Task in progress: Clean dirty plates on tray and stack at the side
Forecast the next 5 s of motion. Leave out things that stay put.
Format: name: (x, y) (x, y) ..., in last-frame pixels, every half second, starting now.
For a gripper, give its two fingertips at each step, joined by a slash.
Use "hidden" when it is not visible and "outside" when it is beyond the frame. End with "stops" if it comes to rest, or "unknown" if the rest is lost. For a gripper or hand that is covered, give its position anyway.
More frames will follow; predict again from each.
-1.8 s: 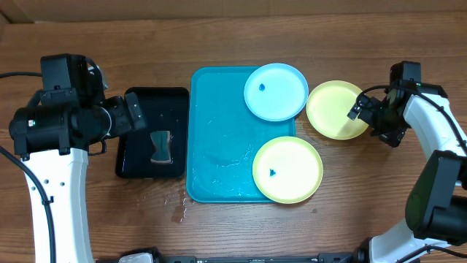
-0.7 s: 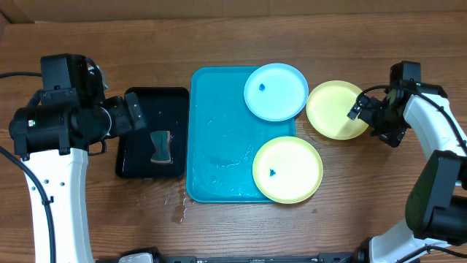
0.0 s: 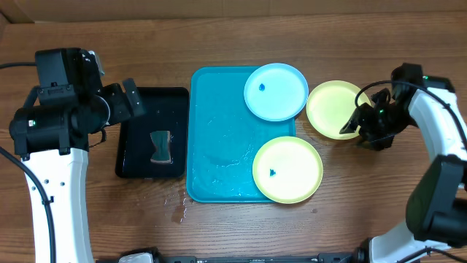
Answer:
yellow plate with blue stain: (287, 169) (287, 169) (287, 169) (271, 161) (250, 151) (233, 146) (226, 146) stops
robot's left gripper: (99, 112)/(139, 96) (113, 129)/(150, 114) (116, 133)/(151, 118) (118, 134)/(150, 120) (121, 133)/(147, 122) (121, 137)/(147, 126) (122, 138)/(147, 128) (130, 143)/(146, 136) (142, 145)/(152, 141) (157, 143)/(167, 141) (161, 151)/(168, 149)
robot's right gripper: (341, 134)/(356, 145) (327, 151)/(350, 162) (315, 173)/(335, 179) (317, 180)/(322, 181) (291, 162)/(291, 162) (262, 155)/(262, 155) (255, 150)/(267, 153) (255, 149)/(261, 151) stops

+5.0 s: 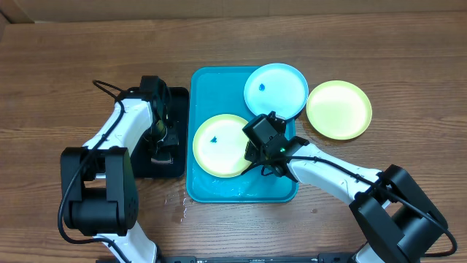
yellow plate with blue stain: (225, 145) (225, 145) (225, 145) (225, 145) (223, 145) (222, 142) (226, 148) (228, 154) (232, 151) (230, 148) (230, 148)
green sponge: (161, 147) (158, 143) (157, 141) (159, 146) (161, 147) (157, 145) (150, 117) (149, 123) (150, 129) (148, 126) (145, 122)
robot's left gripper: (161, 151)/(168, 149) (160, 149)/(160, 149) (158, 143)/(158, 143) (154, 147)/(164, 145) (160, 150)/(161, 150) (157, 147)/(157, 147) (148, 119)/(148, 119) (147, 123)/(148, 123) (149, 132)/(149, 132) (145, 125)/(145, 125) (143, 127)/(143, 127)
robot's right gripper: (254, 149)/(261, 151) (253, 146)/(260, 148) (251, 146)/(262, 149) (251, 146)/(263, 149) (254, 146)/(258, 147) (255, 148)/(255, 148) (259, 156)/(260, 156) (262, 163)/(262, 163) (266, 160)/(266, 160) (262, 156)/(264, 157) (257, 150)/(267, 154)

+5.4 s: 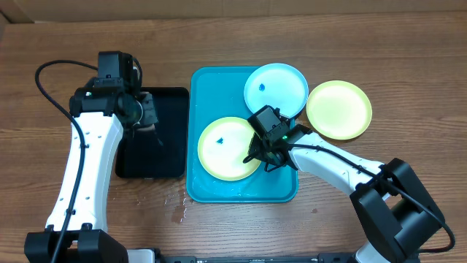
green sponge: (145, 115) (144, 119) (144, 121) (147, 125) (151, 135) (156, 145) (158, 149) (158, 148) (159, 148) (156, 132) (152, 119)
robot's left gripper: (143, 116)/(143, 116) (141, 122)/(142, 122) (140, 123)/(141, 123) (143, 121)/(143, 121) (150, 141)/(150, 141) (148, 144)/(155, 142) (152, 145)/(154, 144) (153, 148)/(156, 147) (154, 149)/(158, 148) (156, 151)/(157, 151) (147, 115)/(147, 115)

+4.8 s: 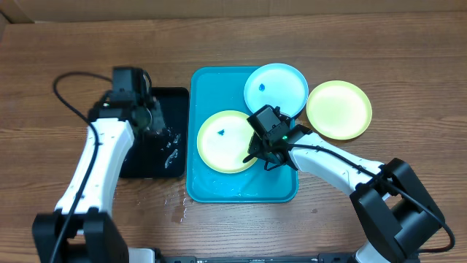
green sponge: (153, 120) (151, 117) (172, 119) (203, 126) (210, 134) (215, 131) (221, 127) (217, 136) (216, 138) (214, 134) (221, 143)
robot's left gripper: (149, 117)/(149, 117) (147, 114)/(147, 114) (162, 113)/(162, 113) (206, 124)/(207, 124) (208, 138)/(208, 138) (213, 147)/(214, 147) (223, 132)/(223, 132) (211, 147)/(211, 147) (228, 143)/(228, 143) (213, 138)/(213, 138) (222, 146)/(222, 146)

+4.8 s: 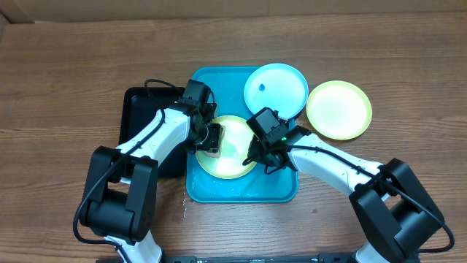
yellow plate with blue stain: (227, 147) (227, 147) (227, 146) (227, 146) (227, 146) (227, 140) (214, 123) (179, 103) (142, 101) (139, 82) (145, 79)
green sponge: (214, 142) (232, 145) (178, 104) (161, 129) (156, 140) (155, 139) (155, 139) (155, 139) hidden (155, 139) (155, 139)
robot's left gripper: (214, 146)/(214, 146) (231, 148)/(231, 148) (174, 109)/(174, 109) (152, 132)/(152, 132) (147, 139)/(164, 133) (115, 109)/(153, 96) (80, 122)/(127, 106) (79, 122)/(126, 106) (80, 122)/(126, 105) (74, 122)/(121, 105) (72, 123)/(119, 105)
robot's right gripper: (260, 155)/(260, 155) (260, 155)/(260, 155) (260, 155)/(260, 155) (255, 152)/(263, 155) (254, 151)/(265, 154) (262, 155)/(262, 155) (249, 116)/(249, 116) (215, 107)/(216, 107) (178, 101)/(178, 100) (172, 73)/(172, 73) (173, 73)/(173, 73)

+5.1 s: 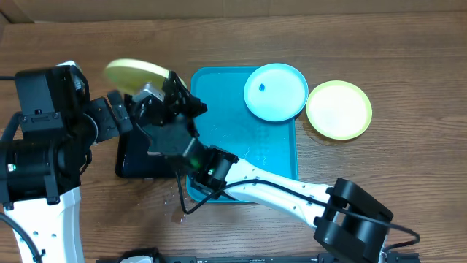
yellow plate with blue stain: (145, 80) (180, 96) (322, 62) (346, 100) (338, 110) stops
light blue plate: (276, 92) (276, 92) (276, 92) (276, 92) (276, 92) (276, 92) (274, 92) (266, 98) (246, 118) (241, 127) (241, 131)
robot's left gripper: (74, 123)/(121, 106) (77, 122)/(124, 105) (77, 122)/(124, 105) (77, 122)/(124, 105) (77, 122)/(124, 105) (77, 122)/(124, 105) (77, 122)/(124, 105) (76, 119)/(123, 102) (75, 113)/(122, 96) (83, 116)/(128, 99) (90, 117)/(133, 102)
robot's right gripper: (175, 78)/(176, 77) (219, 89)/(219, 89) (353, 86)/(353, 86) (372, 119)/(372, 119) (352, 94)/(366, 104) (301, 86)/(317, 91) (304, 93)/(310, 95) (301, 99)/(302, 99) (277, 123)/(278, 123) (273, 137)/(273, 137) (267, 132)/(278, 134)

